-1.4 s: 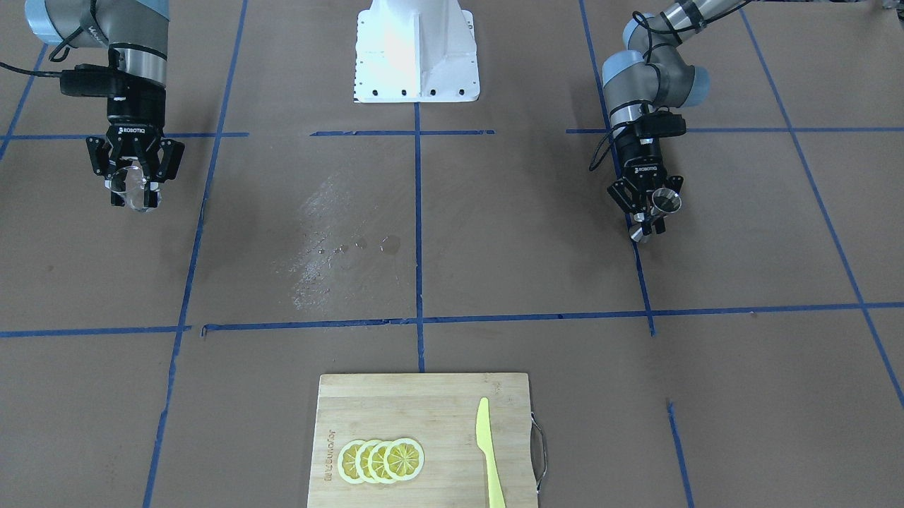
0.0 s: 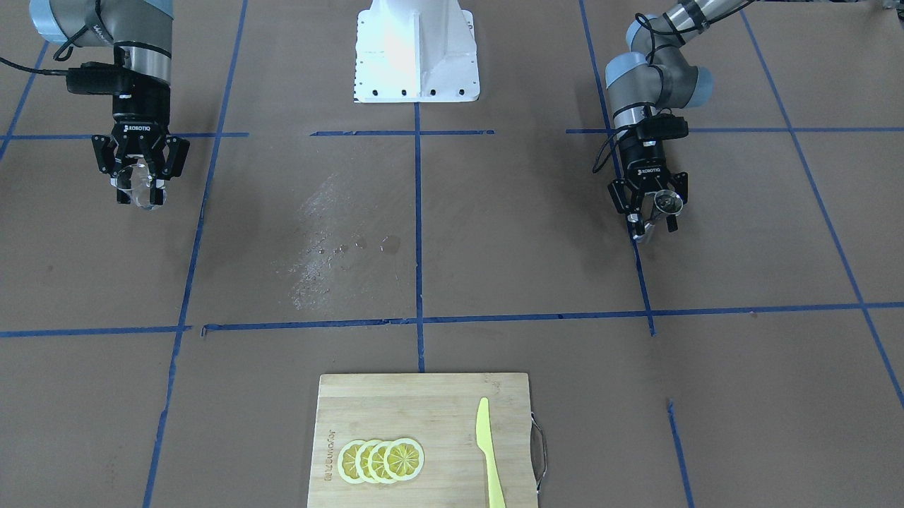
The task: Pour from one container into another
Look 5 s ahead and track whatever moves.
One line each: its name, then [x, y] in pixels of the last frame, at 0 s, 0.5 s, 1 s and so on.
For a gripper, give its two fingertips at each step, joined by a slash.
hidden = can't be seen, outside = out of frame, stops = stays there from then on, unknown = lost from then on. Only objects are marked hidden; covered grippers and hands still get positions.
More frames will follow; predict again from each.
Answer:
small clear glass cup: [141, 186] [145, 186] [149, 186] [152, 186] [152, 189] [156, 193] [172, 196] stops
robot's left gripper: [672, 232]/[643, 235] [672, 225]/[628, 228] [679, 204]/[631, 205] [676, 191]/[629, 188] [672, 163]/[625, 155] [666, 148]/[618, 137] [670, 143]/[622, 130] stops
robot's right gripper: [155, 207]/[127, 206] [156, 206]/[127, 205] [162, 204]/[133, 204] [167, 203]/[139, 203] [163, 209]/[135, 208] [169, 210]/[142, 210] [187, 214]/[161, 213] [188, 214]/[162, 214] [195, 212]/[156, 211] [205, 207]/[157, 207] [205, 205]/[157, 205]

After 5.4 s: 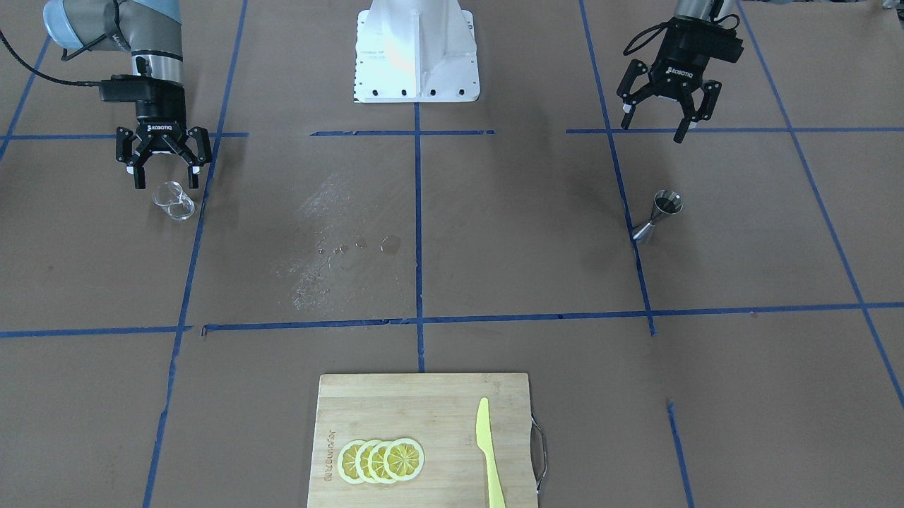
robot's left gripper: [675, 143]/[626, 130] [673, 140]/[624, 127] [672, 139]/[622, 125] [686, 141]/[636, 127] [726, 139]/[672, 126] [735, 133]/[680, 116] [755, 143]/[692, 125] [860, 188]/[791, 163] outside outside outside
robot's right gripper: [193, 191]/[144, 191] [189, 170]/[141, 170] [201, 133]/[151, 132] [183, 105]/[129, 100] [146, 88]/[89, 86] [86, 78]/[22, 82] [40, 82]/outside outside outside outside outside

